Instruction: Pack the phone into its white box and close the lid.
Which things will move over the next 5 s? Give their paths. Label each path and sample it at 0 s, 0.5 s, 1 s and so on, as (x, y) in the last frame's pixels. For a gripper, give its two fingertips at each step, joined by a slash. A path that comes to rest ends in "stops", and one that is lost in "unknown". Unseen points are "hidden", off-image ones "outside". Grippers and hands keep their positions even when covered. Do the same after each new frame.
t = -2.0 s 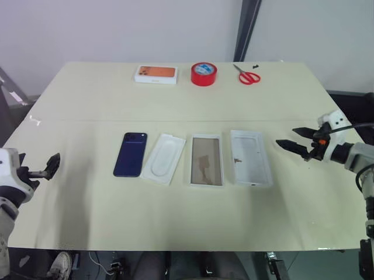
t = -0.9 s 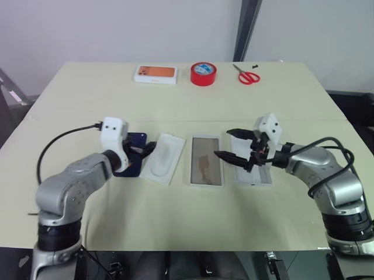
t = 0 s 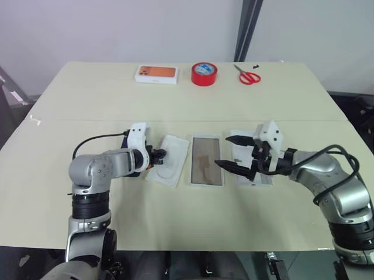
white insert tray: (168, 160) (160, 151) (173, 148) (192, 156) (198, 158) (199, 158) (200, 158) (205, 157) (207, 158) (208, 159) (210, 159)
left gripper: (166, 152)/(162, 155) (153, 142)/(151, 145) (167, 138)/(165, 141) (188, 144)/(186, 146) (199, 138)/(183, 143) (164, 139)/(142, 141) (157, 162)/(138, 148) (159, 170)/(142, 152) (162, 172)/(145, 154) (165, 174)/(148, 156) (163, 174)/(147, 157)
right gripper: (214, 161)/(226, 138) (213, 163)/(223, 140) (215, 161)/(226, 138) (218, 159)/(229, 136) (216, 161)/(226, 139) (210, 148)/(212, 143) (205, 156)/(206, 153) (211, 158)/(212, 156) (212, 159)/(213, 157) (214, 160)/(214, 157) (216, 168)/(216, 158)

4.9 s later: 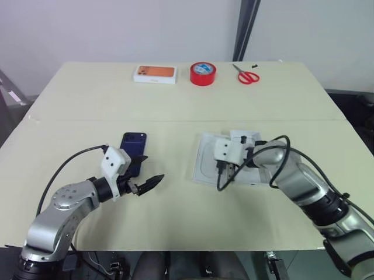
dark blue phone: (131, 154) (131, 154) (131, 154) (131, 154) (131, 154) (131, 154) (135, 154) (140, 155) (144, 155) (142, 154) (142, 148)
white insert tray: (210, 159) (211, 160) (211, 160) (197, 160) (185, 160) stops
white box base with brown interior: (211, 160) (211, 161) (212, 161) (197, 161) (185, 160) stops
left gripper: (164, 174)/(148, 156) (160, 174)/(143, 157) (162, 178)/(146, 158) (154, 172)/(136, 155) (142, 166)/(122, 150) (121, 152)/(97, 150) (125, 152)/(104, 154) (135, 156)/(121, 159) (144, 159)/(135, 163) (143, 156)/(138, 160) (142, 150)/(139, 153)
right gripper: (217, 164)/(217, 157) (209, 184)/(211, 161) (205, 188)/(206, 179) (194, 186)/(194, 183) (183, 191)/(183, 174) (167, 156)/(169, 151) (161, 152)/(162, 150) (157, 157)/(158, 155) (154, 162)/(154, 159) (154, 162)/(154, 160) (156, 158)/(156, 156)

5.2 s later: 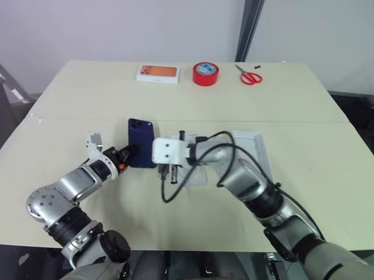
dark blue phone: (142, 143) (176, 150) (182, 159) (183, 160) (183, 160) (184, 160) (186, 160) (186, 160) (201, 163) (217, 167) (215, 167)
white insert tray: (188, 160) (187, 160) (187, 160) (187, 160) (186, 160) (184, 160) (186, 160) (186, 160) (201, 163) (218, 168) (216, 167)
white box base with brown interior: (188, 161) (187, 160) (187, 160) (187, 160) (186, 160) (184, 160) (186, 160) (186, 160) (201, 164) (218, 168) (216, 168)
white box lid with blue phone picture: (251, 158) (251, 158) (251, 158) (251, 158) (250, 158) (248, 157) (251, 158) (251, 158) (256, 159) stops
left gripper: (141, 146)/(139, 149) (177, 149)/(174, 152) (180, 151)/(172, 155) (161, 152)/(150, 152) (139, 160)/(132, 155) (132, 172)/(127, 166) (138, 164)/(134, 162) (162, 160)/(160, 160) (184, 161)/(182, 162) (197, 164)/(196, 165) (184, 163)/(183, 162)
right gripper: (158, 155)/(158, 153) (186, 147)/(186, 146) (191, 149)/(191, 147) (186, 149)/(187, 148) (175, 151)/(176, 149) (170, 152)/(171, 151) (190, 142)/(191, 141) (204, 154)/(205, 152) (216, 164)/(216, 161) (234, 166)/(237, 157) (233, 162)/(242, 142)

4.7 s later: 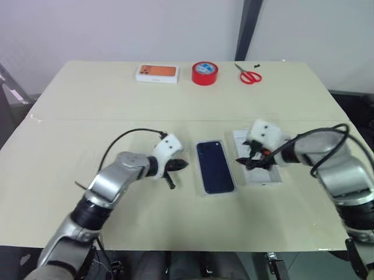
white box lid with blue phone picture: (257, 157) (257, 157) (211, 143) (170, 148) (185, 155) (199, 161) (208, 163) (214, 165) stops
left gripper: (188, 163)/(187, 163) (182, 162)/(181, 162) (162, 142)/(161, 142) (146, 128)/(144, 127) (157, 129)/(156, 129) (169, 131)/(168, 130) (181, 155)/(180, 155) (195, 165)/(194, 165) (195, 165)/(193, 164) (194, 162)/(193, 161) (194, 159)/(193, 158)
right gripper: (236, 160)/(243, 143) (232, 163)/(241, 142) (197, 145)/(203, 137) (165, 144)/(169, 146) (191, 144)/(195, 144) (217, 145)/(220, 142) (225, 153)/(226, 151) (229, 157)/(230, 155) stops

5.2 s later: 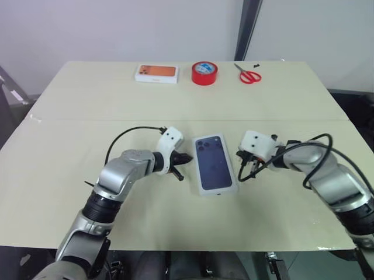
left gripper: (193, 157)/(192, 157) (195, 157)/(194, 157) (193, 158)/(192, 158) (192, 162)/(191, 162) (199, 163)/(198, 163) (200, 161)/(199, 161) (202, 161)/(201, 161) (204, 156)/(203, 156) (209, 142)/(208, 142) (209, 140)/(208, 140) (171, 117)/(170, 117)
right gripper: (236, 153)/(237, 152) (229, 171)/(229, 170) (226, 169)/(227, 168) (228, 156)/(228, 155) (233, 157)/(233, 156) (235, 158)/(236, 157) (236, 160)/(237, 158) (236, 162)/(236, 161) (233, 168)/(234, 167) (233, 175)/(233, 174) (241, 135)/(242, 134)

